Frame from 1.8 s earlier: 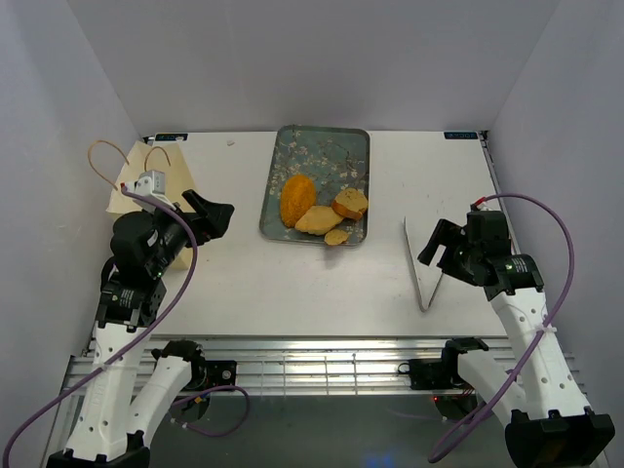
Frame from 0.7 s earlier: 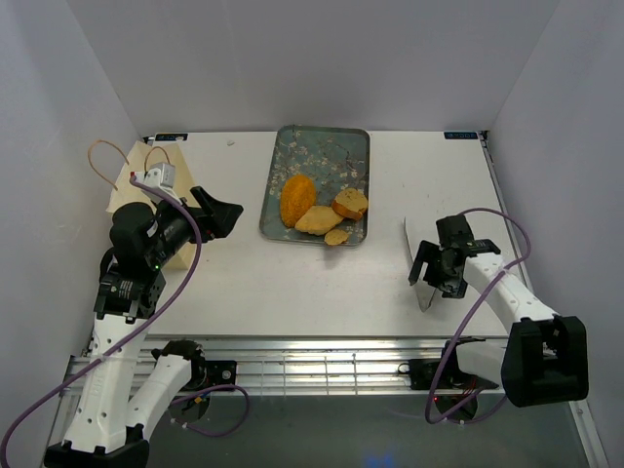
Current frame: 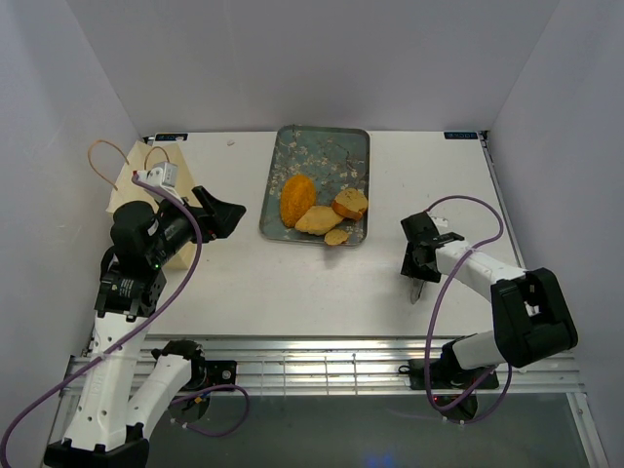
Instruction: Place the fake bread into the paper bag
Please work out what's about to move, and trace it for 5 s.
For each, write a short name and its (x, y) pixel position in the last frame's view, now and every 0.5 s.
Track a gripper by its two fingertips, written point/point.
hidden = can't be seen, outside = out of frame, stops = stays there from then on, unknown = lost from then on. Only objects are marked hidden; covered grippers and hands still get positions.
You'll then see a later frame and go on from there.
brown paper bag: (159, 204) (159, 204) (159, 204) (159, 204) (159, 204) (172, 202) (203, 188) (211, 181) stops
metal tongs: (422, 259) (416, 244) (408, 238) (400, 233) (397, 231) (394, 235) (390, 243) (386, 242) (384, 237) (386, 229) (387, 224)
robot's left gripper: (218, 210)/(244, 207) (204, 184)/(233, 180) (172, 145)/(205, 134) (144, 152)/(178, 139) (136, 174)/(167, 162) (162, 159)/(163, 159) (179, 140)/(184, 137) (172, 143)/(201, 128) (155, 120)/(187, 102) (155, 153)/(184, 131) (158, 163)/(187, 141)
robot's right gripper: (412, 274)/(427, 278) (410, 260)/(422, 262) (403, 256)/(414, 257) (399, 242)/(409, 242) (399, 244)/(408, 244) (398, 245)/(407, 244) (393, 256)/(402, 256) (388, 252)/(397, 252) (386, 252)/(396, 252) (390, 239)/(401, 238) (388, 235)/(399, 234)

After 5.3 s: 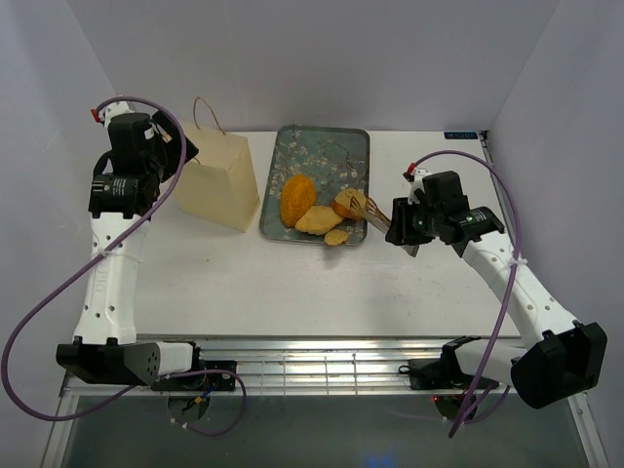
metal tongs: (385, 224) (384, 232) (384, 230) (383, 227) (378, 219) (346, 192) (307, 179) (280, 175) (267, 170) (262, 167) (257, 158)
thick bread slice with crust: (350, 204) (350, 204) (351, 201) (351, 198) (343, 190) (294, 157) (245, 147) (219, 147) (215, 143) (215, 140) (208, 131)
robot's left gripper: (161, 166)/(189, 144) (162, 168)/(190, 146) (163, 167)/(191, 146) (162, 167)/(191, 146) (162, 168)/(190, 147) (159, 168)/(186, 148) (153, 166)/(177, 147) (156, 158)/(178, 140) (161, 148)/(169, 142) (167, 147)/(168, 146) (174, 152)/(174, 152)
robot's right gripper: (387, 237)/(399, 236) (388, 245)/(400, 244) (383, 245)/(394, 243) (383, 242)/(389, 241) (386, 228)/(392, 228) (362, 199)/(368, 197) (320, 195)/(324, 192) (287, 190)/(292, 187) (282, 185)/(286, 182) (273, 181)/(278, 178) (269, 173)/(274, 170)

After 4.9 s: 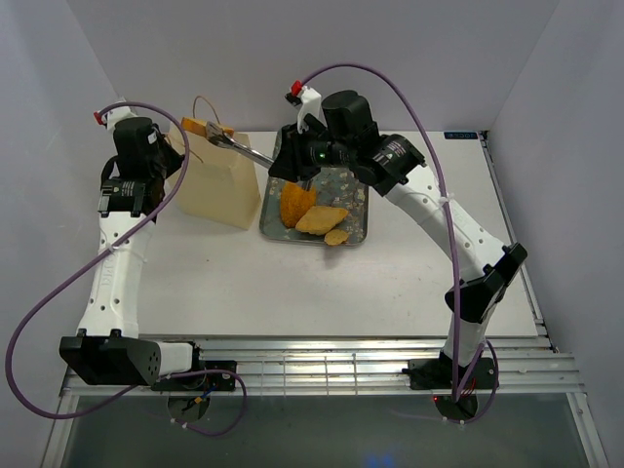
metal tongs: (257, 156) (257, 167) (255, 165) (324, 213) (364, 256) (364, 257) (360, 254) (363, 251) (365, 233) (356, 197) (294, 151)
thick bread slice with crust: (208, 129) (212, 143) hidden hidden hidden hidden hidden hidden hidden hidden hidden
small round bread piece: (336, 237) (336, 237) (336, 237) (336, 237) (336, 237) (336, 237) (335, 237) (339, 234) (338, 215) (323, 172) (246, 123)
robot's left gripper: (173, 151)/(173, 151) (173, 152)/(173, 152) (174, 155)/(174, 155) (174, 155)/(174, 155) (169, 157)/(176, 152) (168, 157)/(176, 152) (170, 157)/(178, 152) (170, 159)/(178, 153) (170, 159)/(178, 153) (170, 159)/(179, 153) (165, 163)/(183, 151)
robot's right gripper: (270, 171)/(274, 169) (269, 182)/(275, 179) (267, 182)/(277, 177) (333, 220)/(345, 213) (371, 270)/(383, 263) (370, 272)/(382, 263) (367, 268)/(377, 259) (371, 264)/(377, 259) (380, 256)/(385, 251) (364, 211)/(369, 207) (302, 167)/(308, 163)

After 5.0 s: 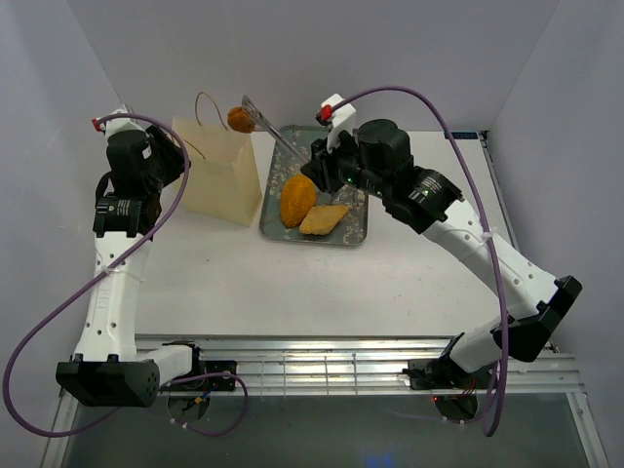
metal tongs: (291, 148) (260, 137) (242, 141) (229, 137) (224, 139) (223, 144) (224, 144) (238, 140) (277, 149) (336, 187) (380, 224)
small round bread piece: (242, 120) (209, 109) (196, 121) (183, 115) (178, 118) (181, 125) hidden hidden hidden hidden hidden
robot's left gripper: (165, 163)/(183, 151) (169, 177)/(194, 161) (174, 184)/(199, 168) (161, 184)/(187, 167) (154, 180)/(180, 162) (152, 179)/(179, 161) (152, 179)/(179, 161) (151, 180)/(178, 163) (153, 182)/(180, 165) (155, 183)/(182, 165) (160, 181)/(187, 164)
robot's right gripper: (302, 167)/(307, 163) (277, 159)/(281, 155) (258, 164)/(262, 161) (245, 157)/(249, 153) (240, 158)/(244, 154) (239, 162)/(243, 158) (236, 163)/(244, 155) (243, 165)/(251, 157) (291, 164)/(301, 156) (344, 213)/(357, 205) (381, 240)/(394, 239)

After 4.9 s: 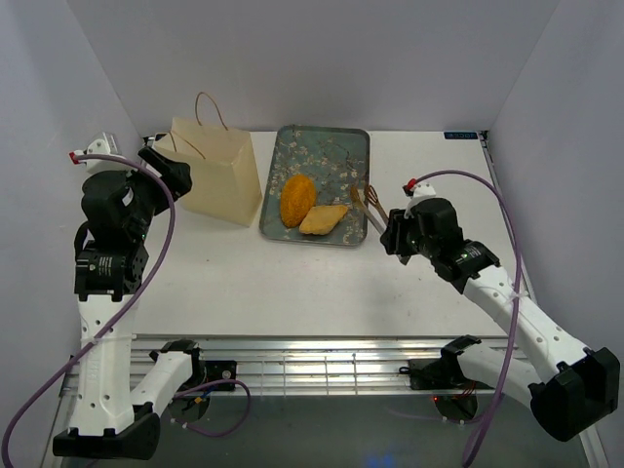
metal tongs: (381, 223) (373, 230) (369, 239) (366, 244) (363, 244) (361, 242) (362, 240) (369, 216) (320, 167) (283, 151) (265, 144)
flat pale yellow bread: (323, 219) (323, 219) (323, 219) (323, 219) (323, 219) (323, 219) (324, 217) (334, 187) (277, 131) (242, 117) (228, 108)
robot's right gripper: (381, 238)/(394, 236) (376, 247)/(387, 250) (375, 251)/(382, 258) (371, 256)/(377, 265) (369, 250)/(373, 259) (367, 247)/(371, 257) (368, 246)/(370, 252) (374, 234)/(377, 238) (328, 174)/(334, 173) (289, 172)/(297, 167) (280, 167)/(288, 161)

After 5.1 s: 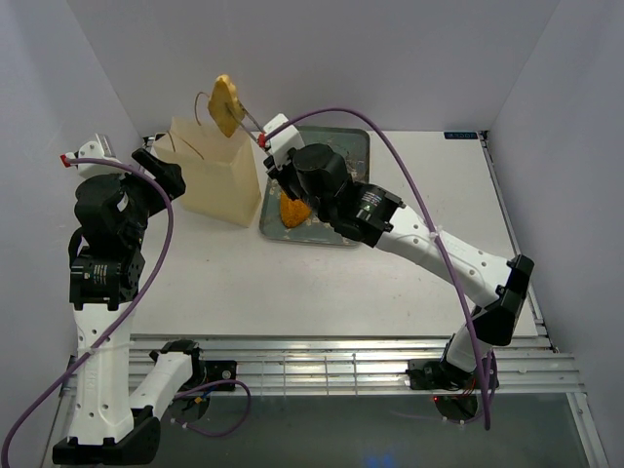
metal tongs: (261, 141) (255, 156) (254, 158) (258, 159) (280, 163) (325, 176) (345, 200) (341, 212) stops
flat pale yellow bread: (225, 105) (223, 124) (220, 127) hidden hidden hidden hidden hidden hidden hidden hidden
robot's right gripper: (280, 167)/(287, 161) (273, 178)/(280, 171) (271, 180)/(282, 170) (269, 181)/(282, 169) (284, 181)/(299, 170) (328, 196)/(345, 189) (350, 216)/(363, 216) (346, 221)/(357, 224) (347, 224)/(357, 230) stops

